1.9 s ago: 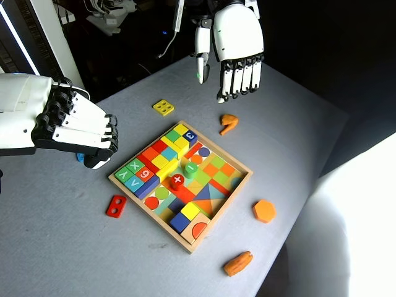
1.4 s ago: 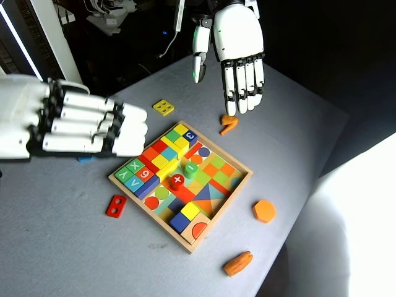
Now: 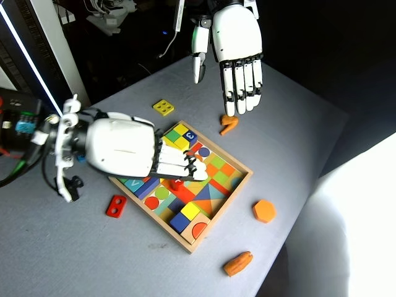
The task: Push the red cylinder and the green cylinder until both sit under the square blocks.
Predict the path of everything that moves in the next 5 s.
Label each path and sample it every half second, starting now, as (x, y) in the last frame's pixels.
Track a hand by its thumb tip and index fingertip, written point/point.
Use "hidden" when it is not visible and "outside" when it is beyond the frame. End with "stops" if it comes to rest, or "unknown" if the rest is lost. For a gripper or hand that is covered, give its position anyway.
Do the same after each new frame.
red cylinder with plus sign: (177, 182) (177, 182) (177, 182) (174, 186) (170, 191) (164, 195) (157, 197) (152, 199) stops
left robot hand: (171, 171)/(204, 166) (180, 173)/(216, 176) (182, 175)/(218, 177) (177, 179)/(212, 179) (172, 182)/(206, 182) (166, 186)/(200, 185) (160, 189)/(194, 188) (155, 190)/(188, 189) (152, 191)/(183, 190) stops

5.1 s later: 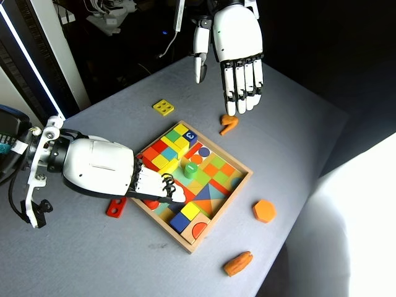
green cylinder with minus sign: (191, 170) (191, 170) (191, 170) (191, 170) (191, 170) hidden hidden hidden (167, 187) (165, 188) (163, 191)
left robot hand: (152, 190)/(182, 190) (163, 177)/(198, 176) (185, 161)/(219, 160) (194, 160)/(228, 158) (194, 164)/(227, 163) (191, 168)/(226, 167) (186, 172)/(221, 171) (179, 175)/(212, 175) (172, 179)/(204, 178) (168, 182)/(199, 181) (164, 184)/(194, 183)

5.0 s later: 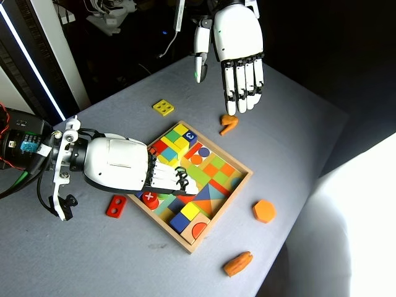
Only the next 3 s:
left robot hand: (164, 184)/(194, 183) (162, 183)/(192, 181) (161, 183)/(190, 182) (161, 183)/(190, 182) (161, 183)/(190, 182) (162, 181)/(193, 180) (159, 193)/(195, 195)

